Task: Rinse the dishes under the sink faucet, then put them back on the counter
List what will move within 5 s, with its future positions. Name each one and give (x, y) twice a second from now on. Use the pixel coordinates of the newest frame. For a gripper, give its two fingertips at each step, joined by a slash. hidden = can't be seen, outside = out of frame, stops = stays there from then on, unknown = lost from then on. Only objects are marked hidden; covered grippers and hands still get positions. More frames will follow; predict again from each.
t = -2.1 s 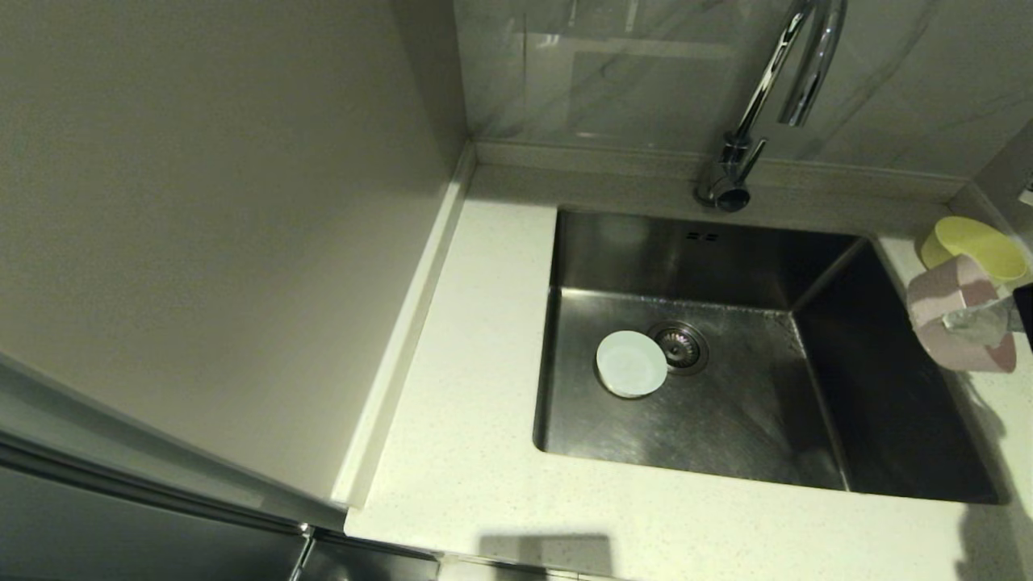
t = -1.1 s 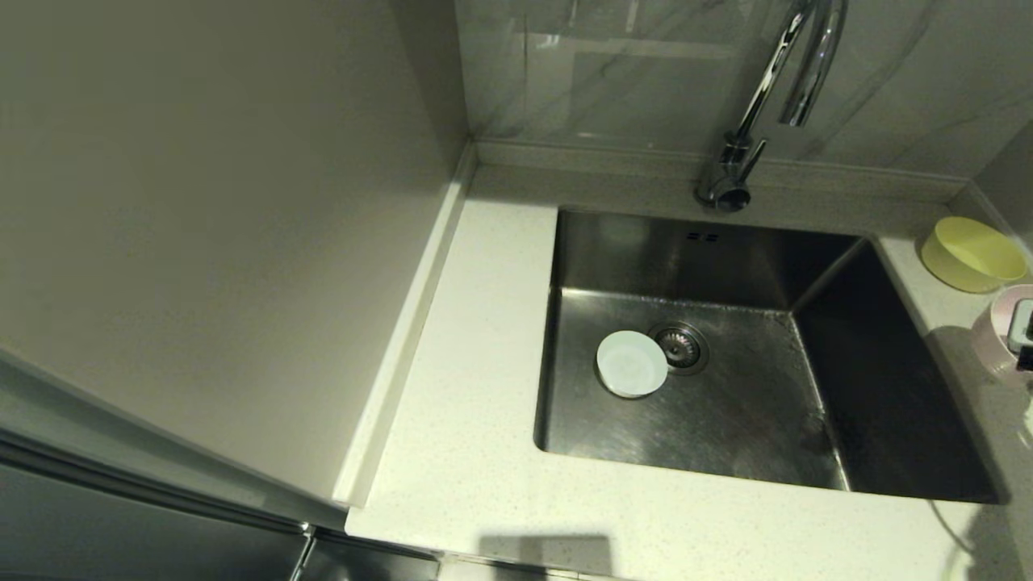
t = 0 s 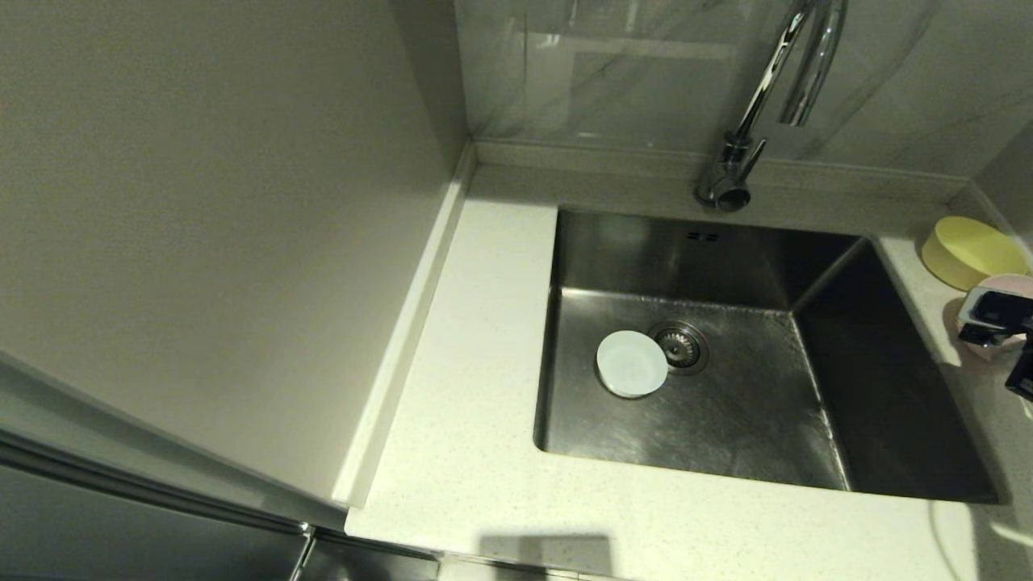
pink bowl: (1004, 320) (987, 295) (978, 287) (989, 296) (989, 308) (991, 308) (996, 313) (997, 316) (997, 316) (997, 316) hidden
yellow bowl: (975, 255) (970, 245) (964, 237) stops
robot's right gripper: (1002, 344)/(1003, 343) (976, 318)/(977, 317) (959, 305)/(960, 303) (984, 317)/(985, 316) (987, 328)/(989, 327) (980, 332)/(1001, 310) (976, 322)/(1021, 276) (903, 296)/(958, 259) (889, 400)/(978, 372) (769, 367)/(839, 352) (700, 349)/(758, 346)

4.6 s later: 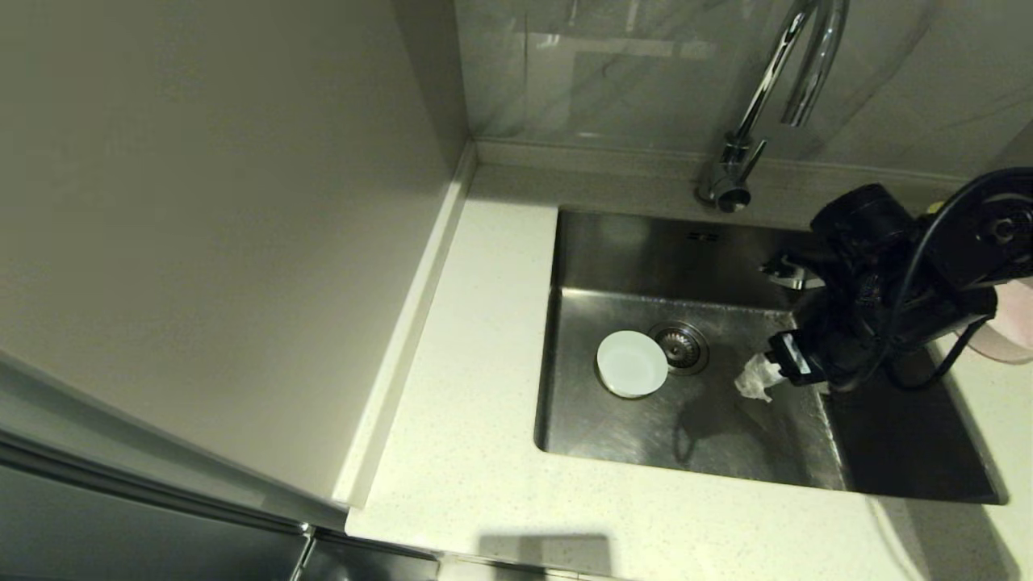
white bowl: (631, 365) (631, 365) (631, 365) (631, 365) (631, 365) (631, 365) (631, 365) (633, 365) (644, 362) (675, 356) (695, 362)
robot's right gripper: (751, 365)/(818, 353) (687, 346)/(744, 345) (652, 343)/(700, 341) (645, 344)/(692, 340) (644, 352)/(691, 345) (647, 352)/(693, 344) (650, 347)/(687, 341) (669, 345)/(670, 344) (682, 340)/(683, 340) (717, 333)/(718, 333) (734, 336)/(735, 336)

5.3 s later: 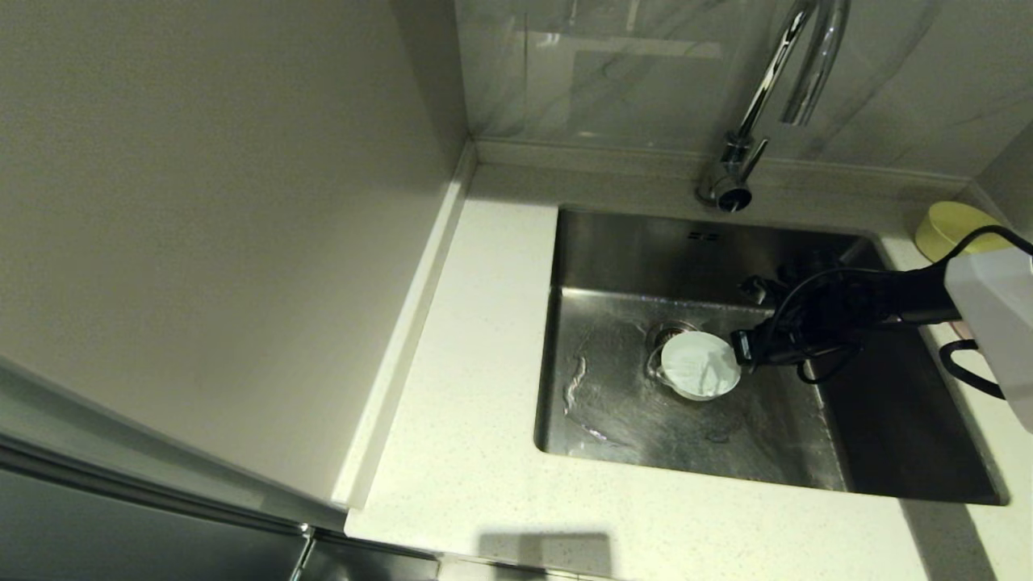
white bowl: (700, 366) (715, 351) (762, 323) (813, 295) (837, 254) (859, 203) (898, 135) (944, 64) (959, 33) (976, 17) (997, 2)
robot's right gripper: (736, 341)/(737, 341) (749, 329)/(750, 329) (801, 297)/(802, 297) (852, 266)/(854, 266) (876, 221)/(878, 220) (901, 175)/(903, 175) (940, 110)/(942, 110) (1005, 36)/(1008, 36) (1029, 4)/(1031, 4) outside outside

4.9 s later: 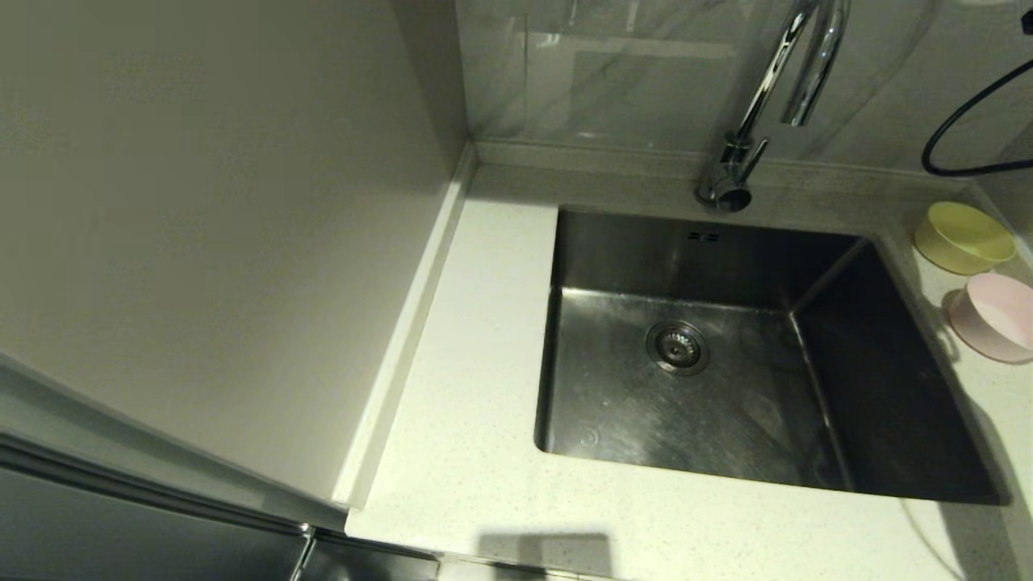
white bowl: (997, 2) hidden hidden (1014, 19) (925, 258) (957, 289) (988, 319) (1016, 354) (1027, 395) (1029, 409) (1030, 415)
robot's right gripper: outside (960, 155)/(962, 155) outside outside (969, 233)/(971, 233) (978, 227)/(980, 227) outside outside outside stops

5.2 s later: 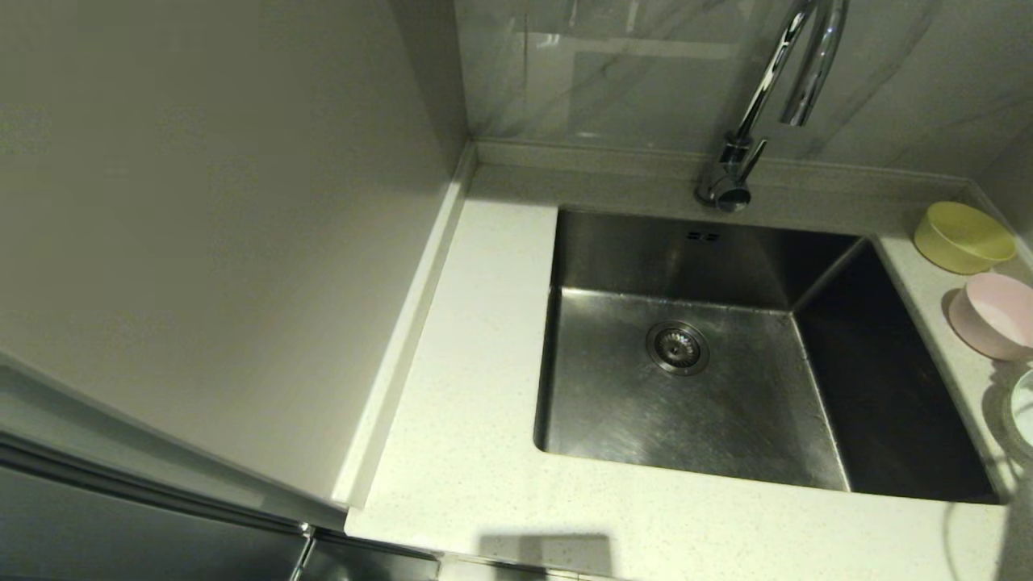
robot's right gripper: outside outside (993, 312)/outside (960, 332)/outside (959, 355)/(1012, 335) (964, 360)/(966, 359) (940, 349)/(942, 349) (884, 307)/(886, 306) (855, 193)/(856, 193) (865, 107)/(867, 107) outside

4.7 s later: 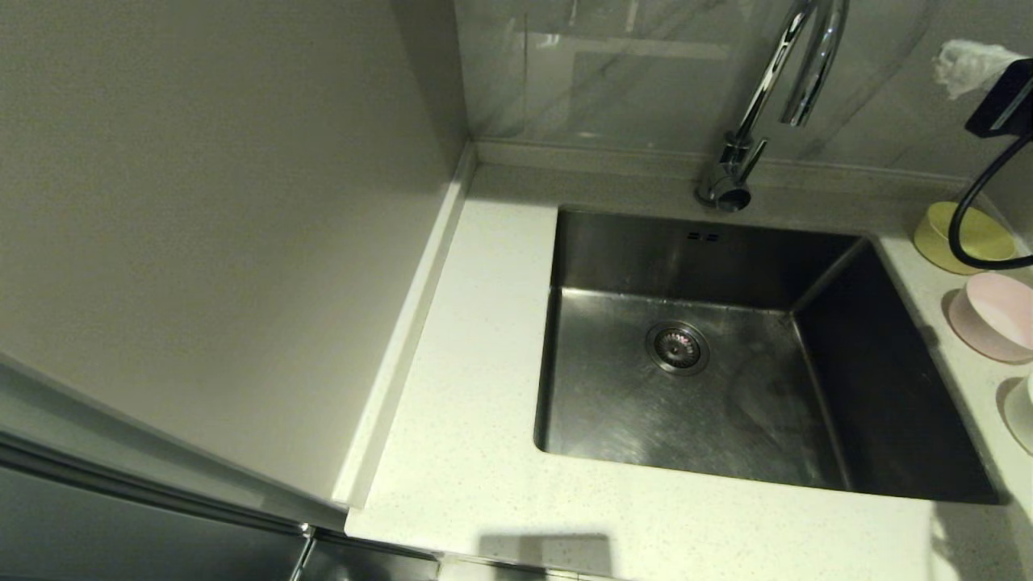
robot's right gripper: (944, 38)/(946, 37) outside outside outside outside (895, 1)/(897, 0) (854, 19)/(857, 19) (819, 27)/(822, 27) (759, 22)/(762, 21) outside (1011, 241)/(1014, 241)

